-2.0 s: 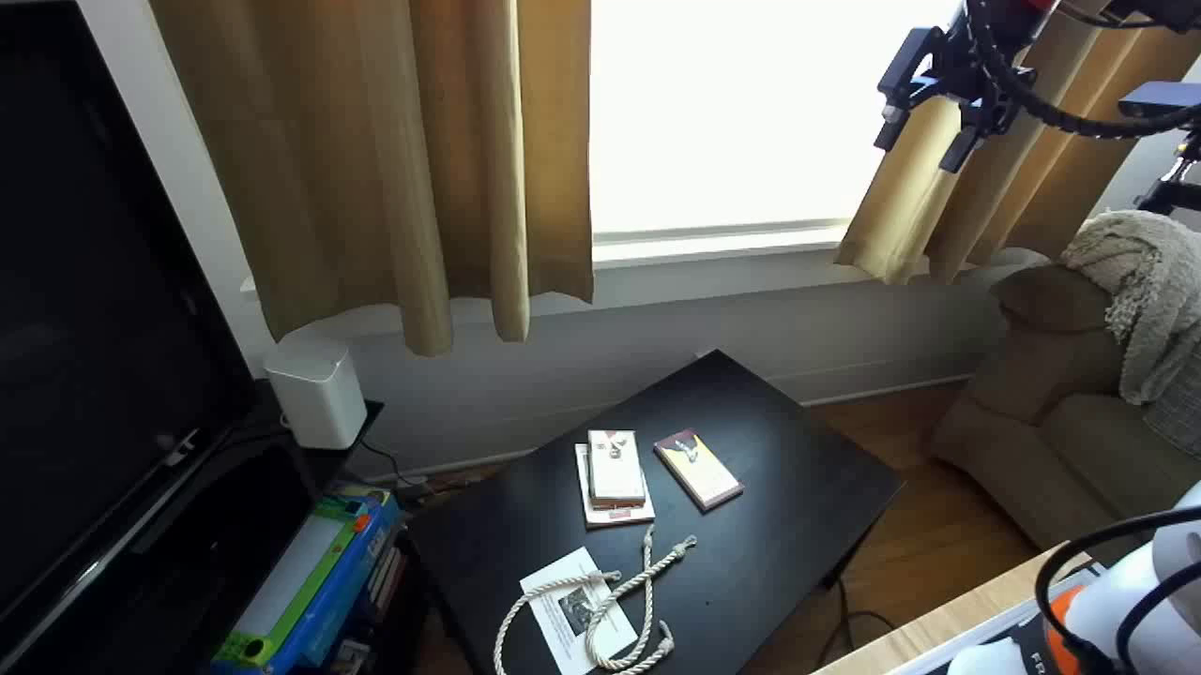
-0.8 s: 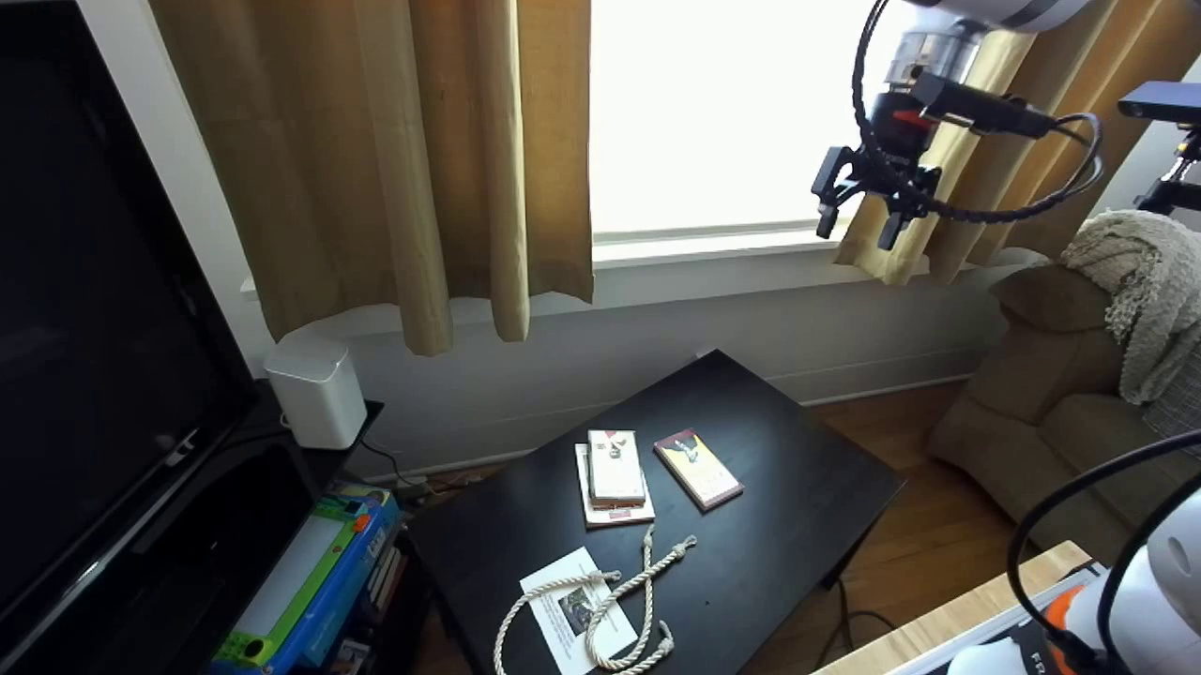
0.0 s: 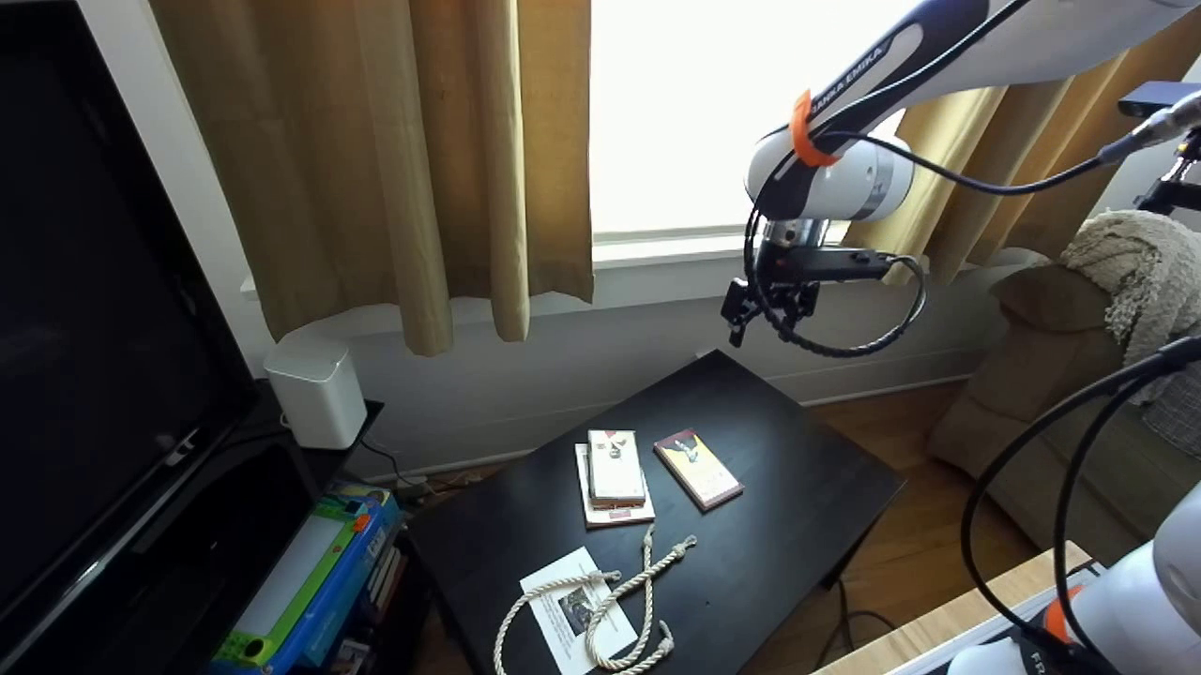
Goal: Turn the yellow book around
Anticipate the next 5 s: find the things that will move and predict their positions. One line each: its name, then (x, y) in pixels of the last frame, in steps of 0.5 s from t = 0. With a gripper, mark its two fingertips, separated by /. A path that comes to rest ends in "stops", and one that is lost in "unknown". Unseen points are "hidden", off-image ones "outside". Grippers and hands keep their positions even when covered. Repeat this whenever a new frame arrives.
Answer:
gripper: (783, 339)/(738, 345) (774, 352)/(731, 359) (772, 366)/(729, 373) (757, 402)/(718, 412) (739, 421)/(701, 431) (733, 425)/(696, 435) (733, 421)/(697, 429) (720, 431)/(686, 439) (706, 451)/(684, 456) (695, 463)/(693, 463) (696, 463)/(695, 463)

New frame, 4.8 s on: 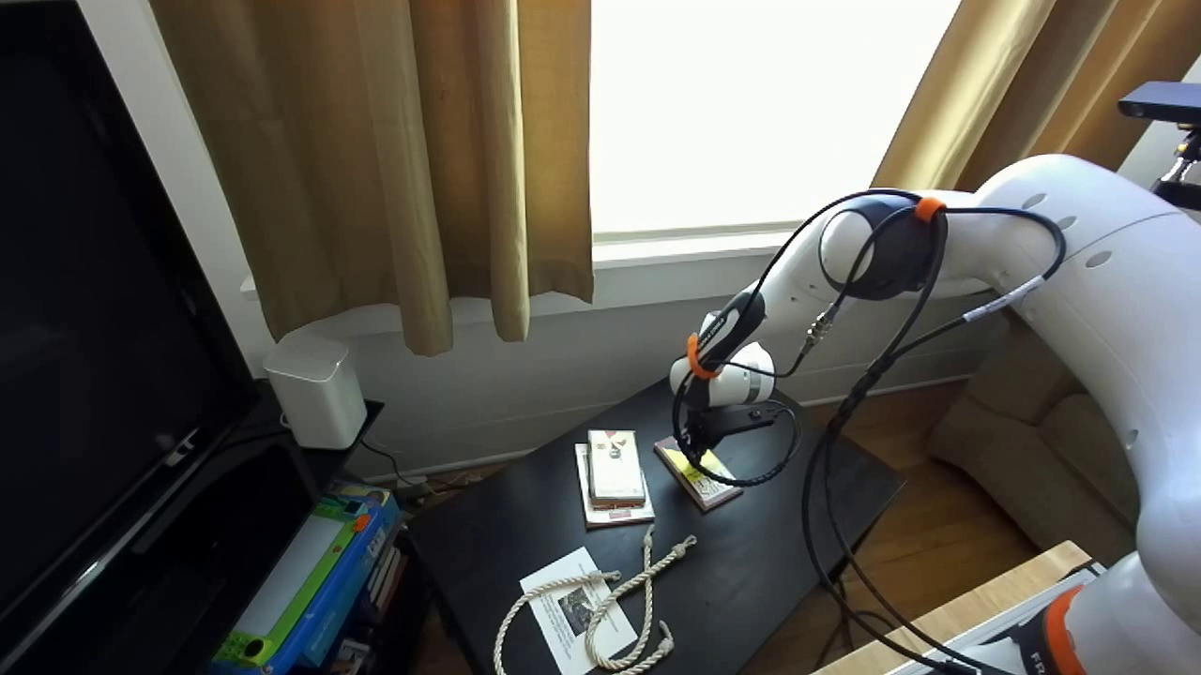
yellow book: (696, 469) (696, 466) (697, 463) (701, 458) (704, 454) (706, 454) (708, 454) (715, 462) (722, 475) stops
gripper: (696, 464)/(696, 464) (694, 460)/(694, 460) (696, 452)/(696, 452) (702, 447)/(701, 447) (702, 448)/(701, 448) (702, 447)/(702, 446) (705, 447)/(705, 446) (713, 453)/(713, 453) (724, 464)/(724, 464) stops

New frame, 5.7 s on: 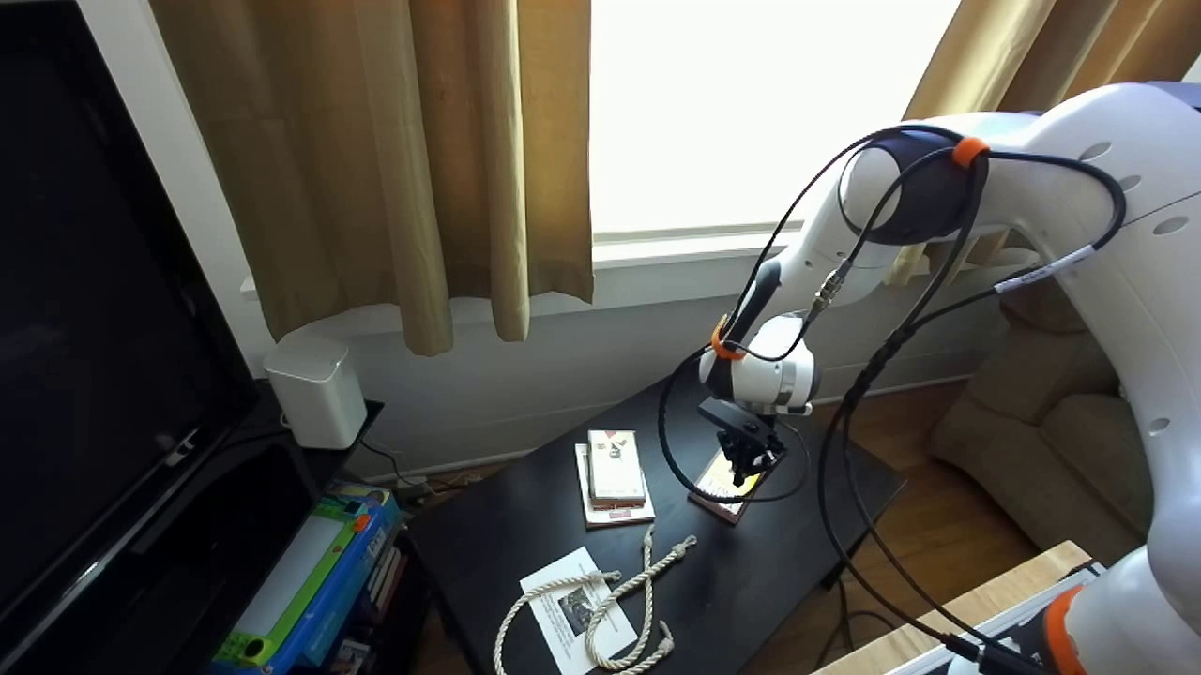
yellow book: (728, 484) (728, 484) (728, 484) (721, 474) (715, 461) (714, 449) stops
gripper: (739, 484)/(739, 484) (756, 501)/(756, 501) (750, 514)/(749, 514) (741, 510)/(741, 510) (715, 490)/(715, 490) (701, 469)/(701, 469) (698, 457)/(697, 457) (730, 450)/(730, 449) (740, 446)/(740, 446) (741, 450)/(741, 450) (740, 457)/(739, 457)

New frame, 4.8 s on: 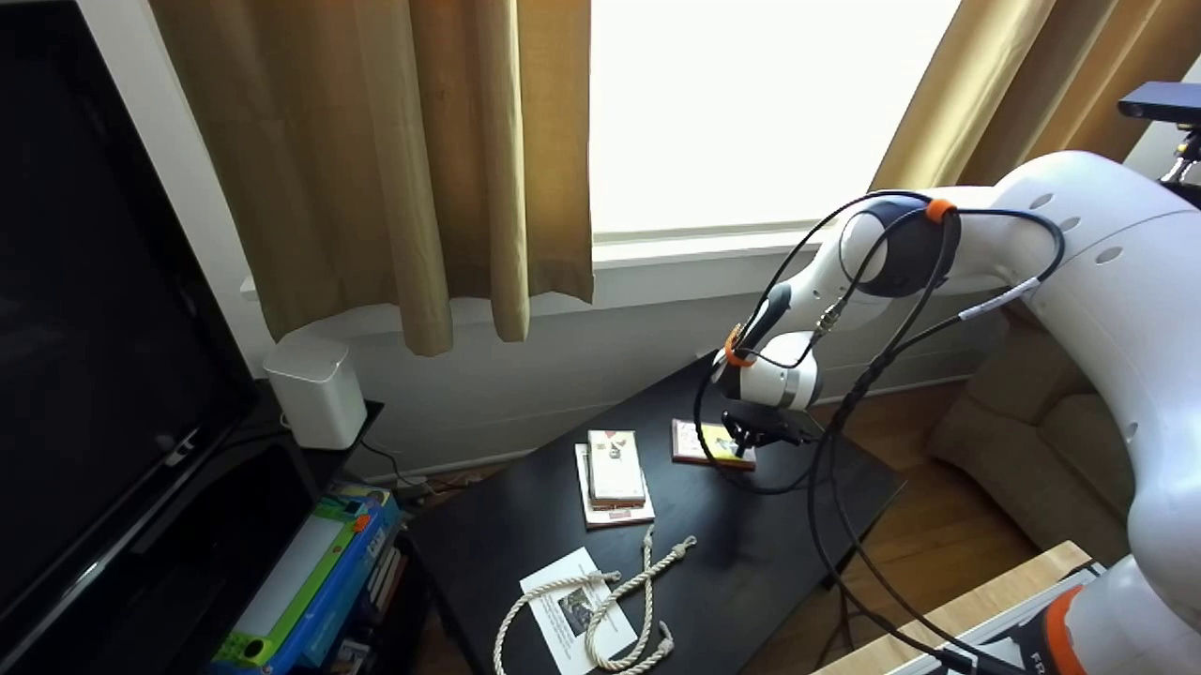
gripper: (741, 453)/(741, 453) (735, 464)/(735, 464) (728, 469)/(728, 469) (722, 474)/(722, 474) (718, 476)/(718, 476) (709, 470)/(709, 470) (710, 441)/(709, 441) (710, 415)/(705, 415) (710, 448)/(681, 443) (701, 469)/(662, 458) (693, 458)/(654, 454)

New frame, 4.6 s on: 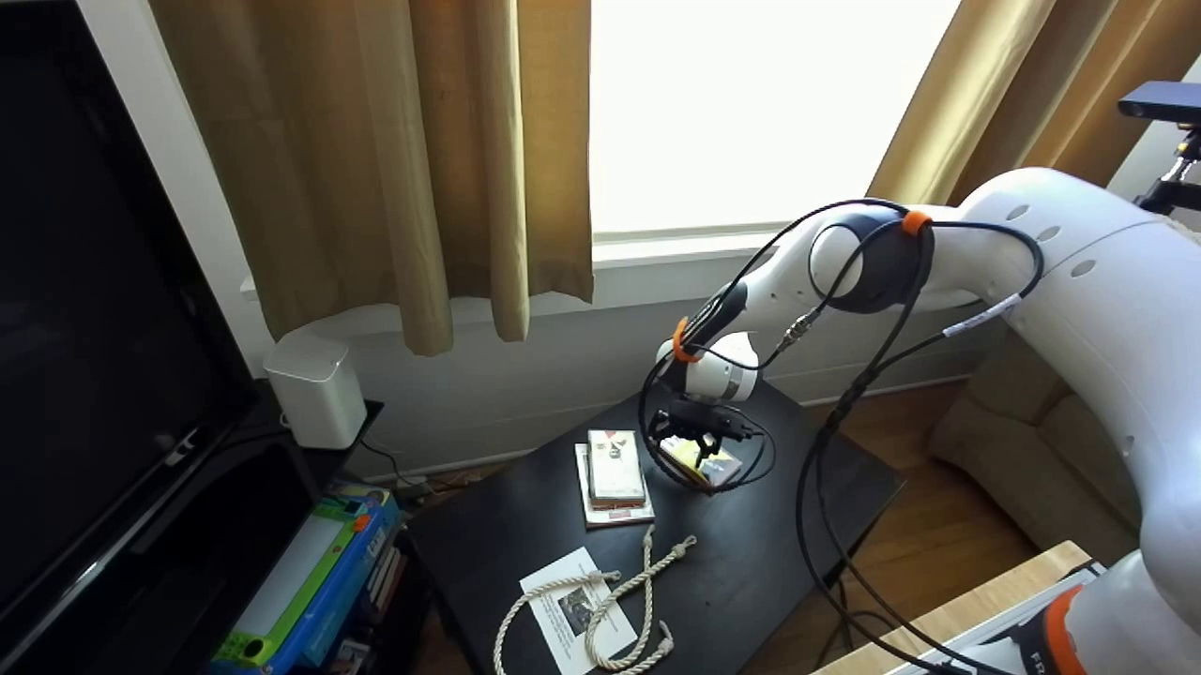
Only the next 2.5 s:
gripper: (698, 465)/(659, 455) (698, 454)/(659, 453) (720, 427)/(682, 436) (726, 413)/(690, 427) (733, 399)/(696, 414) (736, 393)/(700, 409)

